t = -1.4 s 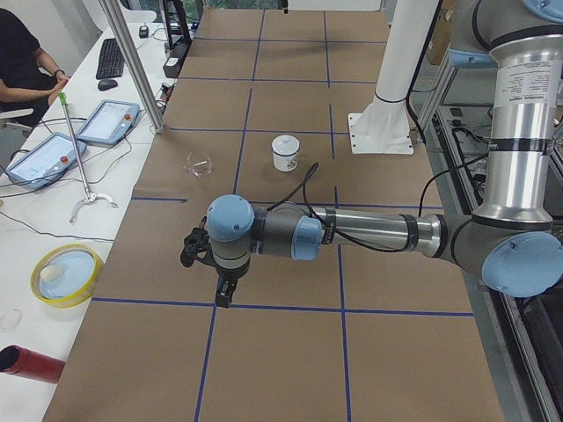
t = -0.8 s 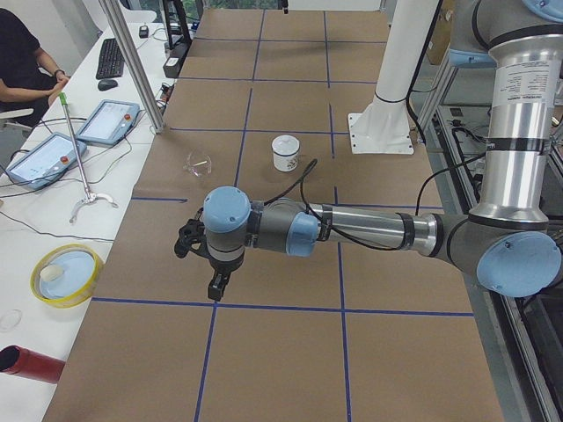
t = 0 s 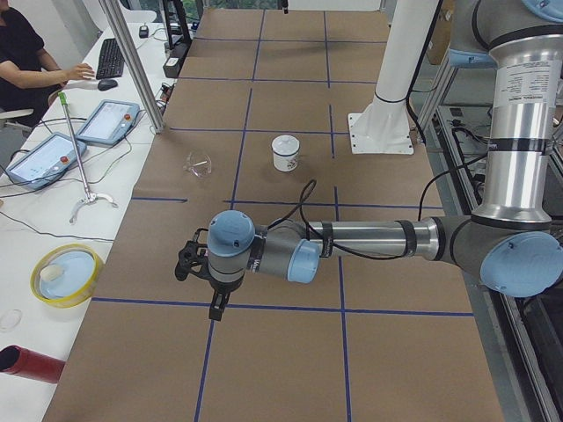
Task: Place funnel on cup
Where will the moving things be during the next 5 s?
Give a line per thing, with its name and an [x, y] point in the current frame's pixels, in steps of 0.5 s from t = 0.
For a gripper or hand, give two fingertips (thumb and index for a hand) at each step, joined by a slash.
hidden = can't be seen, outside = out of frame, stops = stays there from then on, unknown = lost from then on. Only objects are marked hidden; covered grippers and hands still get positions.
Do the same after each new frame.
white round lid: [285, 144] hidden hidden hidden hidden [285, 144] [285, 144] [285, 144] [286, 145] [289, 151] [293, 156]
hand on the left: [87, 71]/[94, 72] [95, 74]/[103, 76] [103, 77]/[111, 80] stops
robot's left gripper: [218, 312]/[229, 280] [214, 273]/[223, 243] [238, 209]/[237, 184] [250, 165]/[243, 146] [269, 148]/[260, 132] [285, 147]/[276, 132] [288, 146]/[279, 133] [288, 146]/[280, 134] [286, 143]/[283, 138] [285, 137]/[281, 132] [291, 149]/[287, 143]

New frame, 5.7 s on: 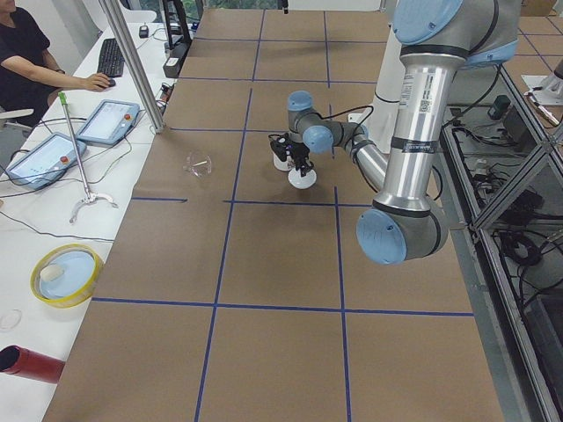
clear funnel: [199, 164] [199, 164] [199, 164] [199, 164] [199, 164] [199, 164] [199, 164] [199, 164] [199, 164] [200, 163] [214, 148]
robot's left gripper: [303, 176]/[299, 170] [303, 184]/[298, 179] [303, 184]/[295, 174] [289, 185]/[277, 172] [244, 172]/[230, 156] [209, 161]/[194, 145] [200, 160]/[184, 146] [198, 161]/[183, 148] [196, 162]/[181, 150] [192, 161]/[185, 155] [190, 156]/[189, 156]

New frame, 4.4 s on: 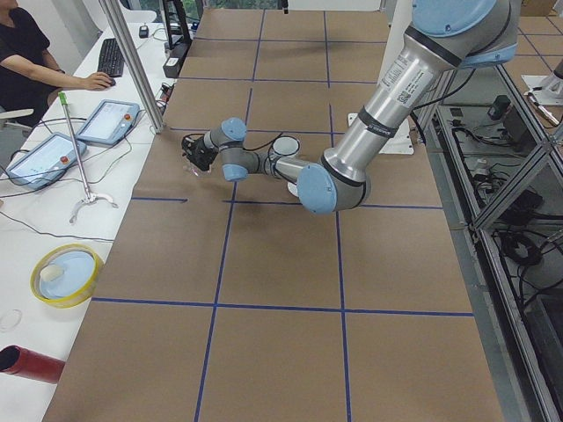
clear funnel: [199, 164] [212, 149] [226, 135] [239, 120] [258, 122] [277, 126] [283, 131] [285, 136] [287, 141] stops
hand on the left: [106, 77]/[114, 81] [106, 77]/[114, 81] [106, 77]/[114, 81] [106, 77]/[114, 81] [107, 78]/[115, 81] [107, 78]/[115, 81] [107, 78]/[115, 81] [107, 78]/[115, 81] [107, 78]/[115, 81] [92, 72]/[99, 71] [77, 74]/[83, 72]
robot's left gripper: [192, 162]/[184, 154] [190, 158]/[189, 157] [191, 130]/[190, 129] [225, 111]/[224, 110] [270, 116]/[269, 116] [273, 121]/[272, 121] [275, 128]/[274, 128] [277, 131]/[277, 130] [280, 136]/[279, 135] stops

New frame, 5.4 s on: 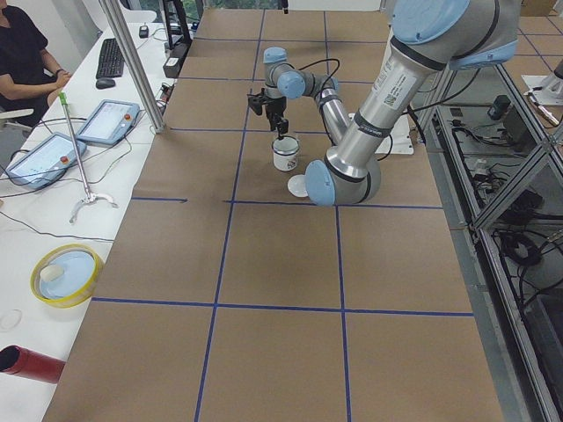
hand on the left: [64, 76]/[70, 76] [63, 80]/[68, 81] stops
robot's left gripper: [281, 140]/[274, 132] [261, 130]/[254, 116] [240, 166]/[241, 148] [241, 259]/[251, 232] [265, 321]/[273, 288] [262, 312]/[264, 279] [261, 309]/[264, 276] [264, 310]/[271, 277] [263, 311]/[269, 278] stops

